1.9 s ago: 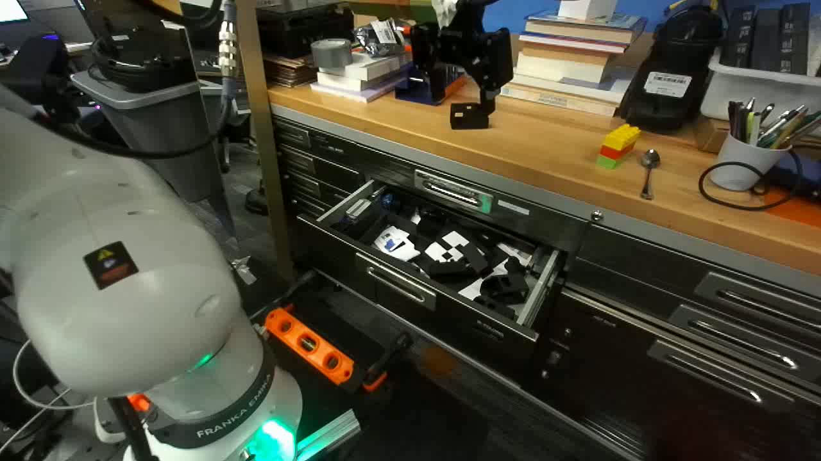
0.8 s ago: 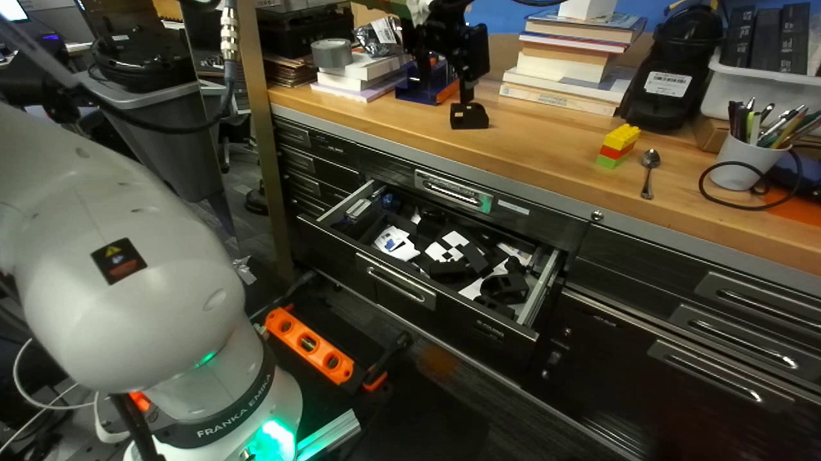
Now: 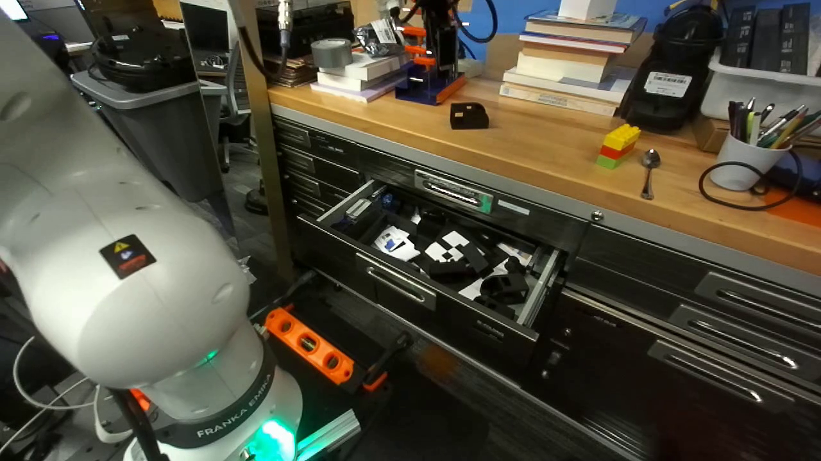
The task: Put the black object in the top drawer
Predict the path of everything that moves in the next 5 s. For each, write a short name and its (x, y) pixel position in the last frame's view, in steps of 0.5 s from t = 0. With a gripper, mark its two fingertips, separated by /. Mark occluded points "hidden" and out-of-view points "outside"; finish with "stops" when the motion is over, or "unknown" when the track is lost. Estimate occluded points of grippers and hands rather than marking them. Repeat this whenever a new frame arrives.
small black box: (470, 117) (470, 117) (470, 117) (470, 117) (470, 117) (470, 117) (468, 117) (475, 118) (477, 123) (466, 156) (456, 189)
gripper: (444, 77)/(433, 50) (464, 93)/(461, 72) (471, 107)/(470, 90) (485, 127)/(483, 111) (478, 133)/(471, 117) (478, 130)/(468, 115) (477, 130)/(470, 121) (485, 129)/(477, 120) (487, 139)/(480, 128) (470, 181)/(459, 168) (463, 207)/(450, 193)

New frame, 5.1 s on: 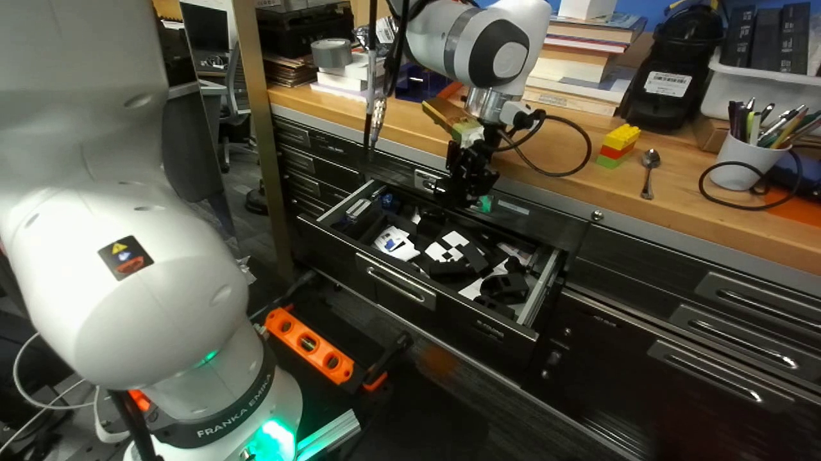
small black box: (454, 193) (443, 212) (433, 206) (438, 208) (440, 216) (437, 220) (436, 224) (429, 236) stops
gripper: (466, 208)/(452, 195) (463, 222)/(447, 209) (448, 216)/(432, 204) (454, 222)/(436, 211) (454, 228)/(435, 218) (454, 230)/(435, 221) (455, 231)/(436, 221) (447, 246)/(427, 237) (438, 247)/(418, 237) (435, 240)/(416, 231) (435, 241)/(414, 231)

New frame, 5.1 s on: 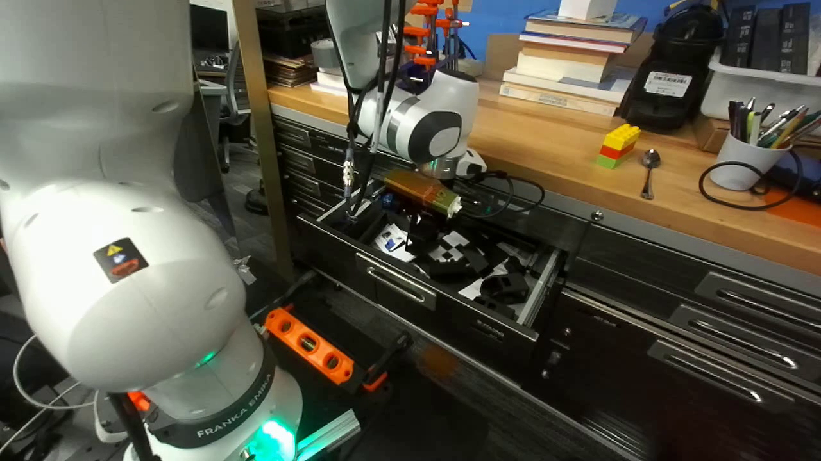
gripper: (436, 241)/(413, 230) (442, 240)/(411, 222) (451, 228)/(429, 202) (454, 246)/(444, 220) (428, 261)/(427, 245) (432, 251)/(421, 237) (455, 255)/(435, 232) (439, 263)/(412, 238) (435, 269)/(408, 245) (439, 264)/(418, 239) (436, 264)/(421, 238)

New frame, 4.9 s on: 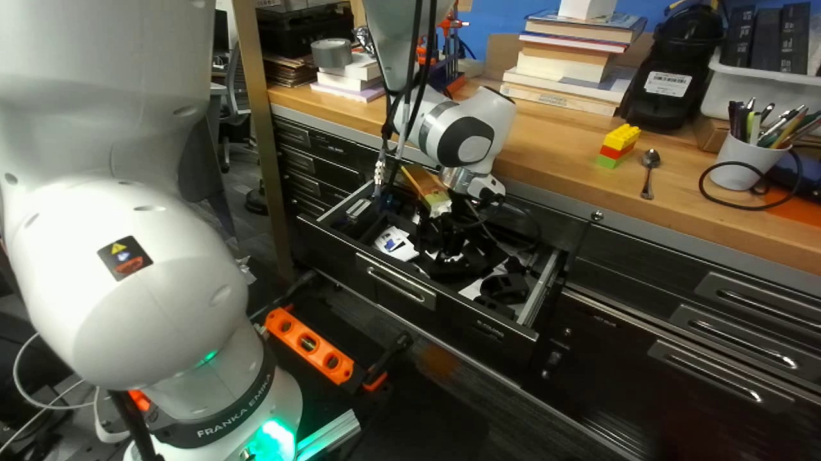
gripper: (438, 264)/(420, 239) (429, 260)/(423, 233) (422, 269)/(432, 244) (421, 274)/(446, 256) (431, 275)/(464, 263) (447, 277)/(474, 256) (447, 290)/(475, 270) (445, 291)/(474, 273) (438, 295)/(469, 281) (441, 301)/(471, 288) (459, 283)/(483, 264)

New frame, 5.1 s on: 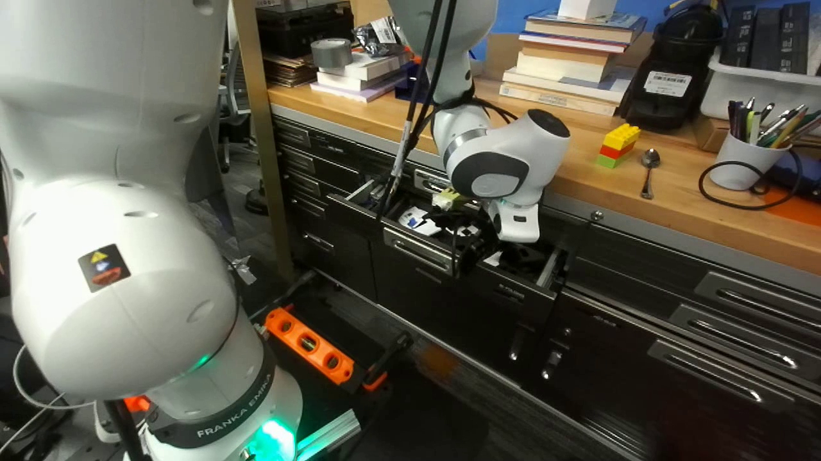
black drawer with silver handle: (448, 247) (453, 243) (453, 243) (453, 243) (453, 243) (453, 243) (453, 243) (458, 239) (463, 234) stops
gripper: (464, 274)/(485, 253) (464, 266)/(480, 242) (459, 251)/(478, 223) (427, 287)/(453, 268) (402, 269)/(426, 262) (411, 282)/(428, 276) (421, 289)/(434, 285) (422, 273)/(436, 263) (430, 271)/(446, 252) (446, 268)/(459, 242) (453, 238)/(455, 206)

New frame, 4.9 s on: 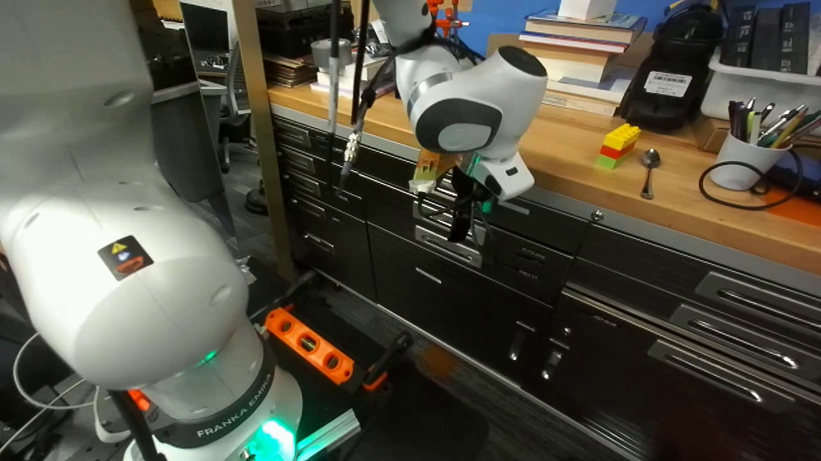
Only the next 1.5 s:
gripper: (453, 242)/(457, 210) (453, 212)/(438, 183) (432, 169)/(399, 148) (435, 143)/(389, 129)

